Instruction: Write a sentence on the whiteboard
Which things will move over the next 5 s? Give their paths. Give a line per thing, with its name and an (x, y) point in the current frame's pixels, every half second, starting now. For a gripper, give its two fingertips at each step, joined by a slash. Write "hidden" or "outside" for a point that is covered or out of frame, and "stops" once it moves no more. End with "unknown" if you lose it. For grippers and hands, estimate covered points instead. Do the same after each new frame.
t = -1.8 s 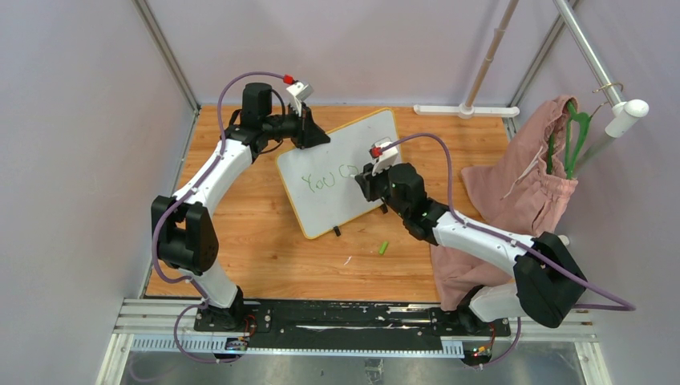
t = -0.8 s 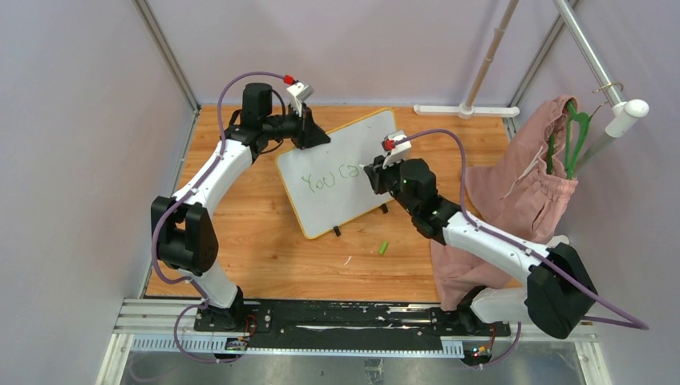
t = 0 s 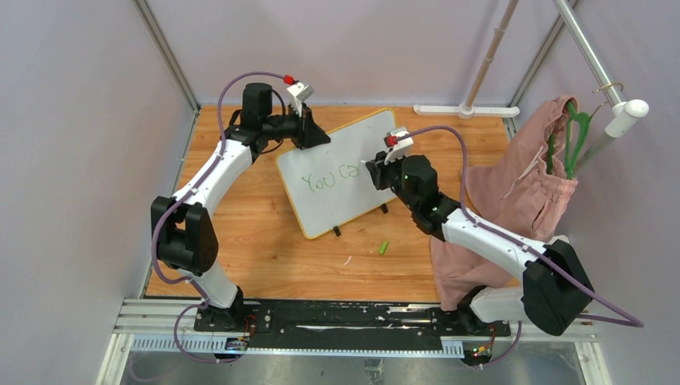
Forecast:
white marker with green ink: (374, 166) (373, 167) (374, 173) (375, 176) (374, 171) (376, 167) (378, 166) (382, 167) (383, 170) (388, 166) (394, 162)
robot's right gripper: (368, 162)/(370, 161) (367, 164)/(369, 163) (368, 170)/(371, 169) (369, 174)/(372, 173) (368, 168)/(371, 168) (370, 162)/(373, 161) (373, 160)/(376, 159) (376, 165)/(379, 164) (377, 168)/(380, 167) (383, 161)/(386, 161) (390, 158)/(393, 157)

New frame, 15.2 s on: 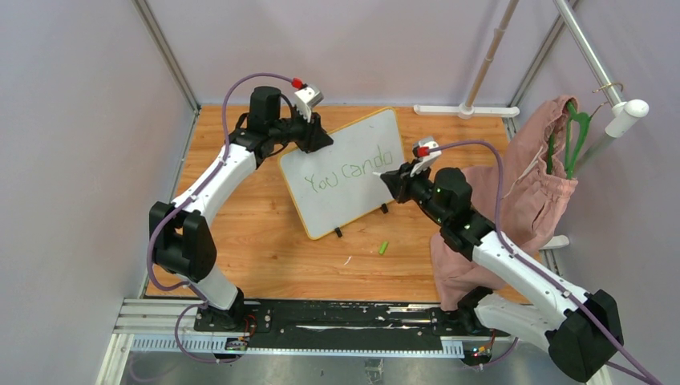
white marker with green ink: (388, 177) (374, 191) (358, 205) (348, 218) (343, 216) (341, 210) (341, 210) (342, 214) (345, 220) (345, 218) (340, 210)
robot's right gripper: (383, 174)/(385, 173) (369, 188)/(371, 187) (352, 202)/(354, 200) (340, 215)/(342, 213) (335, 214)/(337, 212) (333, 206)/(335, 204) (333, 206)/(335, 204) (334, 211)/(336, 209) (337, 218)/(339, 216) (337, 214)/(339, 212) (330, 207)/(332, 205)

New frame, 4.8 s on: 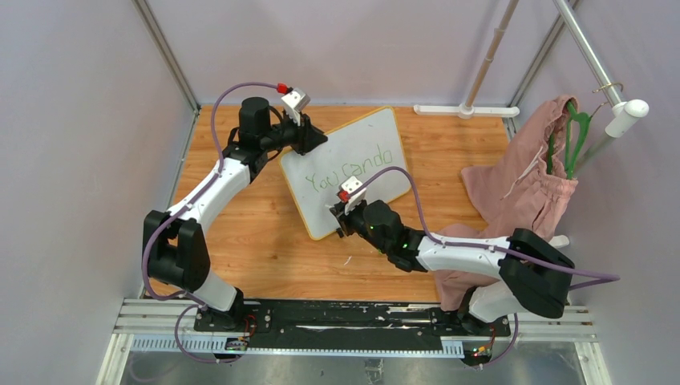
white marker with green ink: (339, 211) (341, 207) (344, 211) (347, 214) (350, 219) (352, 222) (360, 219) (353, 221) (346, 221) stops
robot's right gripper: (331, 207)/(333, 205) (334, 203)/(336, 202) (338, 208)/(340, 206) (340, 212)/(342, 210) (342, 216)/(344, 215) (344, 220)/(346, 218) (353, 215)/(355, 214) (346, 216)/(348, 214) (339, 220)/(341, 218) (337, 216)/(339, 214) (340, 213)/(342, 211)

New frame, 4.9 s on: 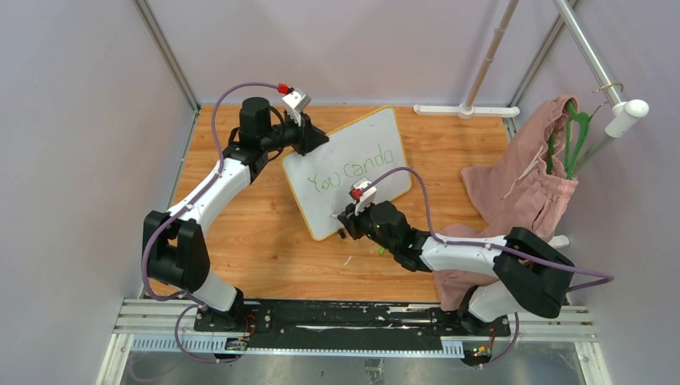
white marker with green ink: (345, 217) (351, 213) (357, 206) (356, 199) (356, 198) (361, 208) (364, 214) (362, 210) (360, 208) (363, 206) (366, 204)
robot's right gripper: (339, 214)/(341, 212) (345, 209)/(347, 208) (352, 203)/(355, 202) (348, 192)/(351, 191) (349, 194)/(352, 192) (355, 206)/(357, 204) (358, 212)/(360, 211) (356, 208)/(358, 207) (354, 205)/(356, 204) (356, 202)/(359, 201) (359, 200)/(361, 199)

